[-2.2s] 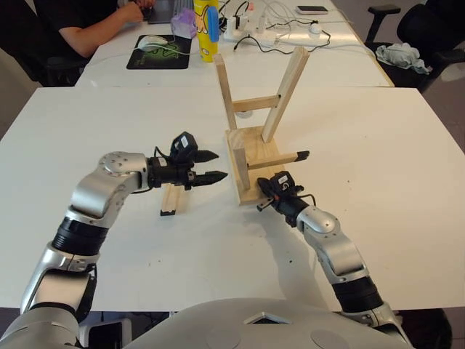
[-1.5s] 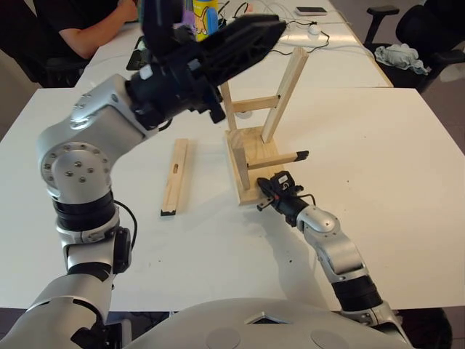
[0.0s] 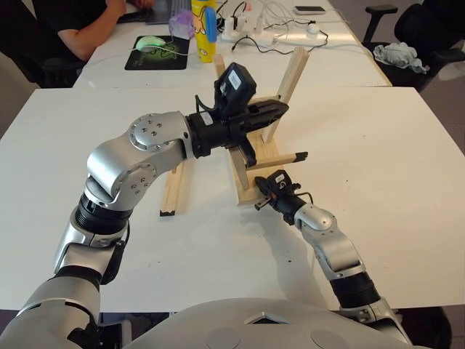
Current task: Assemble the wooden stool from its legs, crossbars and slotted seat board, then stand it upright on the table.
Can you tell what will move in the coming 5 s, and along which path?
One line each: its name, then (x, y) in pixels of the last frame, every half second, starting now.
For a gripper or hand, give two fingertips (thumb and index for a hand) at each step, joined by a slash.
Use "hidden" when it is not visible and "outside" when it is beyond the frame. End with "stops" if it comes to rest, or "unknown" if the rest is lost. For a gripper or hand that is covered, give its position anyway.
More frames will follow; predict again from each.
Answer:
slotted wooden leg: (175, 176) (175, 176) (175, 176) (175, 176) (176, 175) (169, 170) (148, 139) (158, 73) (215, 25) (269, 57) (280, 85)
left gripper: (284, 104)/(288, 108) (241, 130)/(251, 132) (197, 156)/(214, 156) (163, 178)/(184, 177) (164, 184)/(183, 183) (158, 185)/(175, 184) (137, 160)/(156, 158) (145, 93)/(169, 98) (193, 32)/(218, 53) (208, 84)/(225, 113) (212, 107)/(224, 138)
right gripper: (255, 178)/(257, 177) (255, 178)/(257, 177) (256, 179)/(258, 177) (255, 179)/(257, 177) (253, 180)/(255, 179) (248, 185)/(250, 182) (251, 194)/(252, 184) (272, 151)/(272, 139) (289, 56)/(297, 51) (301, 61)/(311, 46) (306, 77)/(284, 55)
hand on the left: (123, 2)/(126, 9) (127, 3)/(130, 10) (132, 3)/(135, 10) (136, 4)/(139, 11) (139, 5)/(142, 13) (141, 5)/(143, 13) (140, 2)/(143, 9) (138, 0)/(141, 6) stops

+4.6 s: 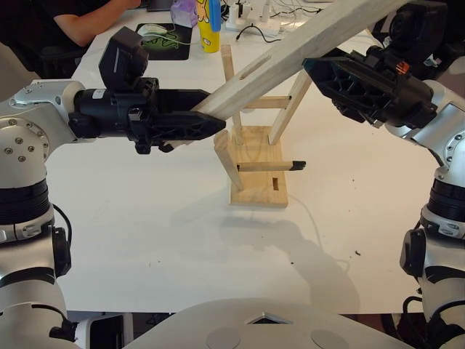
wooden stool frame: (259, 137) (259, 137) (259, 137) (259, 137) (259, 137) (259, 136) (258, 135) (250, 138) (239, 140) stops
slotted wooden leg: (280, 64) (278, 88) (272, 110) (278, 163) (312, 190) (335, 183) (339, 165) (324, 159) (306, 157) (299, 160) (295, 155)
left gripper: (211, 95)/(226, 124) (211, 108)/(222, 139) (202, 103)/(211, 132) (182, 48)/(182, 69) (204, 140)/(204, 163) (234, 207)/(240, 231) (252, 193)/(262, 212) (244, 190)/(254, 208) (229, 188)/(238, 208) (231, 188)/(239, 207) (235, 186)/(245, 205)
right gripper: (303, 63)/(314, 45) (305, 77)/(285, 57) (302, 87)/(289, 73) (300, 145)/(288, 128) (323, 179)/(316, 162) (341, 175)/(338, 161) (344, 158)/(344, 144) (331, 153)/(332, 138) (315, 151)/(315, 135) (302, 158)/(305, 141) (294, 151)/(299, 135)

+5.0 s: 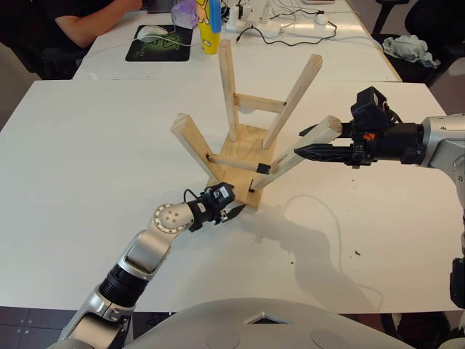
slotted wooden leg: (295, 155) (292, 157) (288, 161) (282, 159) (277, 156) (272, 153) (271, 152) (275, 153) (278, 154) stops
left gripper: (235, 186)/(245, 205) (237, 185)/(249, 204) (237, 185)/(249, 203) (236, 185)/(247, 203) (235, 184)/(246, 201) (233, 183)/(245, 200) (234, 183)/(245, 199) (238, 185)/(248, 198) (242, 187)/(250, 197) (245, 189)/(251, 196) (246, 191)/(250, 195)
right gripper: (294, 151)/(299, 135) (288, 159)/(292, 139) (284, 165)/(288, 145) (276, 163)/(280, 143) (270, 157)/(275, 139) (264, 152)/(270, 134) (267, 129)/(274, 114) (285, 81)/(292, 70) (303, 33)/(311, 26) (302, 21)/(309, 16) (273, 61)/(278, 58)
hand on the left: (139, 0)/(142, 4) (140, 1)/(143, 7) (141, 4)/(143, 12) (139, 7)/(142, 16) (139, 7)/(142, 16) (139, 7)/(142, 16) (139, 6)/(142, 15) (140, 5)/(143, 12) stops

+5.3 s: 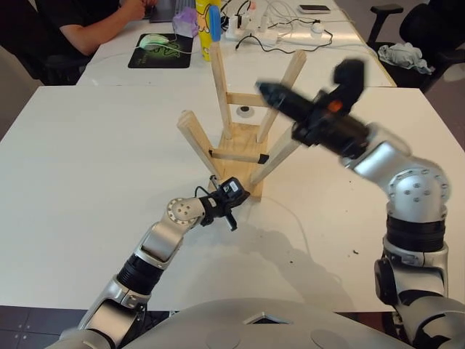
wooden stool frame: (239, 132) (240, 132) (241, 131) (243, 131) (250, 129) (253, 129) (253, 129) (250, 129) (245, 130) stops
slotted wooden leg: (280, 155) (280, 154) (280, 152) (282, 150) (291, 147) (295, 145) (295, 145) (291, 146) (283, 147) (271, 149) (256, 152)
left gripper: (247, 192)/(250, 194) (228, 191)/(230, 193) (208, 190)/(211, 192) (195, 189)/(198, 190) (210, 188)/(212, 189) (186, 168)/(188, 169) (157, 136)/(159, 136) (166, 137)/(169, 137) (192, 160)/(195, 161) (202, 171)/(205, 172) (201, 173)/(204, 175)
right gripper: (256, 85)/(259, 82) (255, 123)/(257, 120) (254, 161)/(256, 159) (255, 190)/(257, 188) (266, 183)/(268, 181) (309, 169)/(311, 167) (353, 136)/(356, 135) (340, 130)/(343, 128) (297, 146)/(300, 144) (271, 155)/(274, 153) (257, 161)/(259, 159)

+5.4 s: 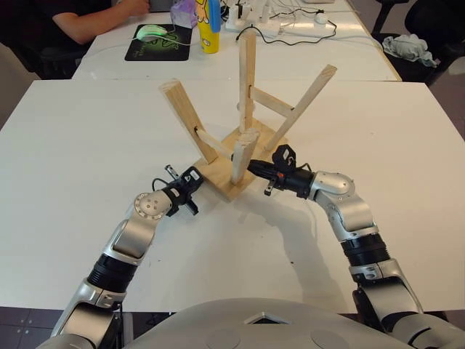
wooden stool frame: (243, 129) (254, 136) (262, 140) (261, 140) (260, 143) (251, 161) stops
slotted wooden leg: (243, 155) (226, 161) (221, 164) (220, 164) (206, 163) (193, 179) stops
left gripper: (201, 174)/(203, 177) (201, 172)/(203, 174) (203, 171)/(205, 173) (199, 187)/(201, 189) (201, 186)/(204, 188) (193, 198)/(195, 200) (173, 198)/(177, 201) (154, 198)/(159, 202) (166, 193)/(173, 205) (186, 187)/(195, 209) (200, 189)/(209, 209)
right gripper: (246, 166)/(247, 163) (247, 174)/(248, 171) (267, 189)/(269, 187) (318, 179)/(319, 177) (300, 187)/(301, 185) (296, 207)/(298, 205) (315, 202)/(317, 199) (334, 196)/(336, 194) (314, 199)/(322, 192) (287, 204)/(301, 191) (277, 205)/(291, 190)

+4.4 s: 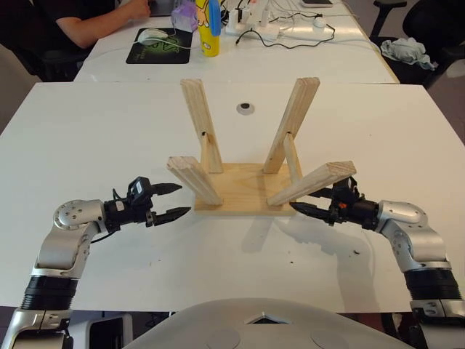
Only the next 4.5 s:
wooden stool frame: (251, 161) (249, 159) (249, 157) (251, 161) (243, 148) (242, 148) stops
slotted wooden leg: (195, 180) (193, 179) (190, 176) (196, 148) (192, 130) (192, 128) (192, 126) stops
left gripper: (182, 187)/(191, 208) (199, 189)/(209, 211) (203, 191)/(211, 201) (203, 190)/(211, 201) (198, 176)/(203, 180) (187, 180)/(194, 193) (177, 183)/(185, 205) (167, 187)/(176, 217) (177, 180)/(187, 210) (187, 177)/(195, 199)
right gripper: (289, 204)/(304, 192) (277, 205)/(292, 189) (275, 205)/(288, 193) (287, 198)/(293, 187) (284, 178)/(290, 173) (292, 184)/(298, 173) (301, 191)/(307, 172) (309, 197)/(315, 172) (294, 190)/(302, 170) (280, 198)/(292, 176)

